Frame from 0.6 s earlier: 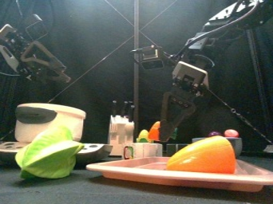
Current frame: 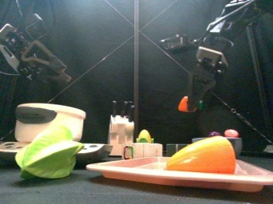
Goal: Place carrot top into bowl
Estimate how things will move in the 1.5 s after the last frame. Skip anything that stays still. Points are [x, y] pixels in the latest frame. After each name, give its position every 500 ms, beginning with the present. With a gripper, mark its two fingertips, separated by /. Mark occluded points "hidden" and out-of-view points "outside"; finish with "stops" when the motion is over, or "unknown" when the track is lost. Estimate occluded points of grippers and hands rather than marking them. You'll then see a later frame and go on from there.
orange toy carrot top: [190, 105] [206, 126] [208, 131] [209, 138]
red toy food piece: [231, 136] [231, 136] [234, 135] [237, 133]
right gripper: [191, 111]/[193, 110] [208, 135]/[211, 133] [209, 139]/[212, 137] [209, 140]/[215, 139]

